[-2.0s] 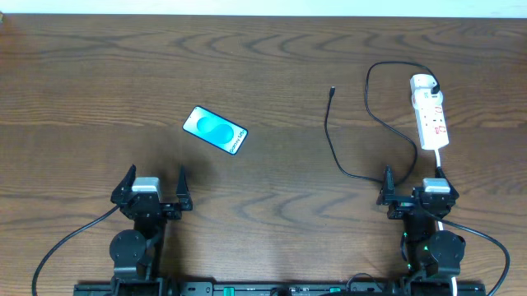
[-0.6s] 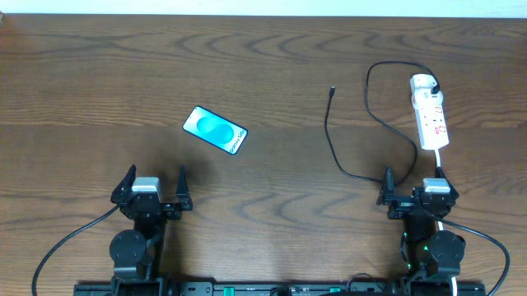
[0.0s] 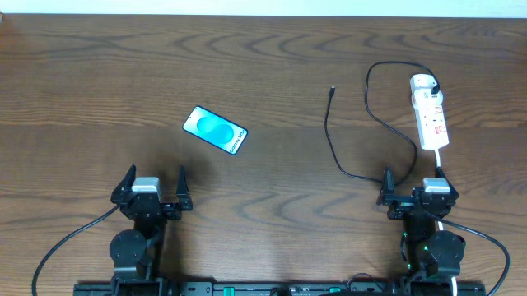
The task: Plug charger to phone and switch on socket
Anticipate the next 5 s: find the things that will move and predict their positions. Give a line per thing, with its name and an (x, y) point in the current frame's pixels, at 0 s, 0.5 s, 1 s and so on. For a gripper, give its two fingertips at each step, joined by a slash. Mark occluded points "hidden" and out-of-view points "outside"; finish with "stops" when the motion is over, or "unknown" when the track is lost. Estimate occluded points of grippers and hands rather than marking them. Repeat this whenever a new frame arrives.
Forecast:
robot's left gripper: (136, 167)/(183, 170) (136, 167)/(183, 170) (133, 162)/(181, 165) (115, 142)/(172, 145) (115, 97)/(172, 101) (117, 85)/(173, 87) (120, 79)/(174, 80) (138, 89)/(189, 93) (140, 93)/(186, 87) (160, 87)/(202, 71) (180, 94)/(213, 68)

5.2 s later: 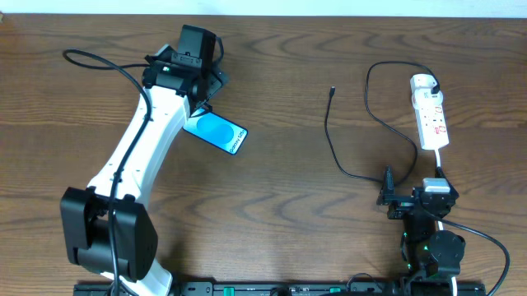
blue-screen smartphone: (215, 130) (215, 130) (215, 130) (215, 130) (215, 130) (215, 130) (215, 130) (215, 130) (216, 130) (219, 135) (230, 141)
robot's left gripper: (182, 103)/(212, 75) (187, 111)/(215, 84) (190, 124)/(217, 101) (192, 134)/(214, 106) (198, 138)/(220, 112) (201, 140)/(223, 114) (203, 143)/(225, 117) (205, 143)/(226, 117) (209, 142)/(225, 121) (210, 145)/(227, 127) (221, 147)/(241, 129)

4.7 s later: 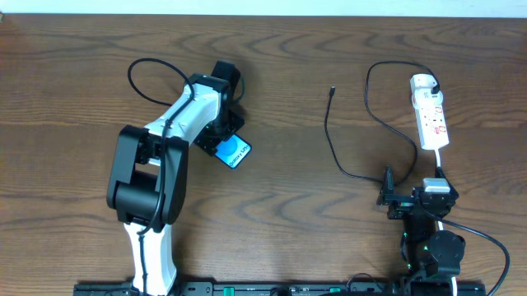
blue-screen smartphone: (221, 140) (236, 141) (259, 142) (273, 143) (279, 144) (284, 139) (287, 134) stops
robot's left gripper: (213, 150)/(231, 132) (231, 148)/(251, 131) (260, 152)/(279, 132) (271, 152)/(288, 130) (275, 152)/(292, 129) (279, 145)/(295, 123) (281, 140)/(296, 117) stops
robot's right gripper: (390, 170)/(438, 170) (390, 170)/(438, 170) (390, 170)/(438, 170) (390, 170)/(438, 170) (390, 170)/(438, 170) (390, 170)/(438, 170) (380, 169)/(417, 171) (396, 161)/(415, 170) (383, 159)/(412, 162) (382, 133)/(411, 146) (384, 108)/(407, 122)

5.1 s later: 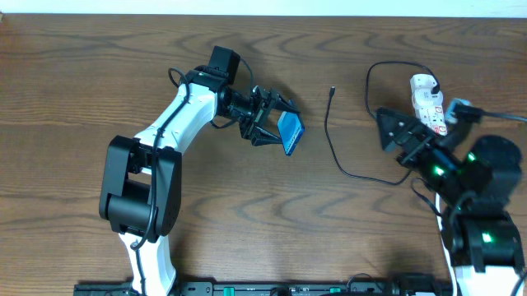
blue-screen smartphone: (290, 132) (290, 132) (290, 132) hidden hidden hidden hidden hidden (309, 118) (321, 114) (304, 121)
robot's left gripper: (284, 136)/(298, 113) (284, 136)/(298, 112) (284, 136)/(298, 112) (284, 136)/(298, 112) (285, 137)/(298, 112) (286, 137)/(299, 112) (286, 137)/(300, 113) (282, 138)/(298, 107) (255, 118)/(266, 83) (239, 90)/(250, 62) (220, 131)/(244, 103)
robot's right gripper: (378, 107)/(399, 122) (306, 113)/(332, 125) (280, 130)/(304, 141) (285, 129)/(300, 136) (285, 129)/(297, 134) (287, 130)/(294, 133) (288, 132)/(289, 132) (289, 133)/(289, 133) (318, 121)/(318, 121) (311, 111)/(311, 111) (309, 126)/(309, 126)

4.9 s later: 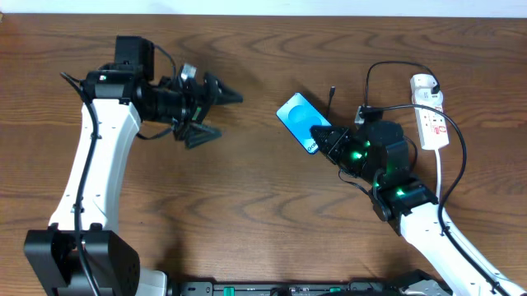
blue-screen smartphone: (305, 123) (302, 114) (300, 104) (295, 100) (289, 105) (283, 109) (271, 119) (260, 132) (259, 127) (256, 128) (253, 148)
robot's left gripper: (223, 126)/(244, 97) (248, 132)/(279, 111) (252, 117)/(277, 96) (248, 143)/(271, 124) (228, 145)/(255, 145) (233, 144)/(245, 118) (261, 133)/(268, 104) (265, 128)/(269, 110) (265, 122)/(266, 120) (263, 121)/(264, 119) (254, 145)/(255, 144)
robot's right gripper: (310, 130)/(310, 130) (308, 117)/(308, 117) (307, 117)/(307, 117) (304, 119)/(304, 119) (297, 116)/(297, 116) (296, 118)/(296, 118) (282, 130)/(282, 130) (268, 140)/(268, 140) (269, 137)/(269, 137) (267, 135)/(265, 149) (275, 138)/(286, 152)

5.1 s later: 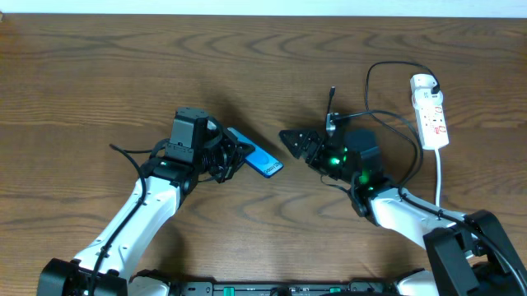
blue-screen smartphone: (252, 153) (255, 155) (255, 138) (267, 118) (271, 100) (271, 105) (270, 110) (269, 115) stops
robot's left gripper: (253, 148)/(254, 146) (257, 151)/(257, 149) (255, 136)/(256, 135) (269, 116)/(269, 115) (269, 94)/(269, 92) (272, 103)/(272, 102) (273, 108)/(273, 107) stops
robot's right gripper: (278, 136)/(294, 149) (301, 142)/(324, 153) (328, 123)/(359, 143) (343, 112)/(377, 134) (340, 114)/(375, 135) (335, 107)/(368, 123) (321, 97)/(346, 106) (317, 112)/(328, 114) (318, 107)/(329, 110) (325, 109)/(325, 109) (327, 108)/(327, 108)

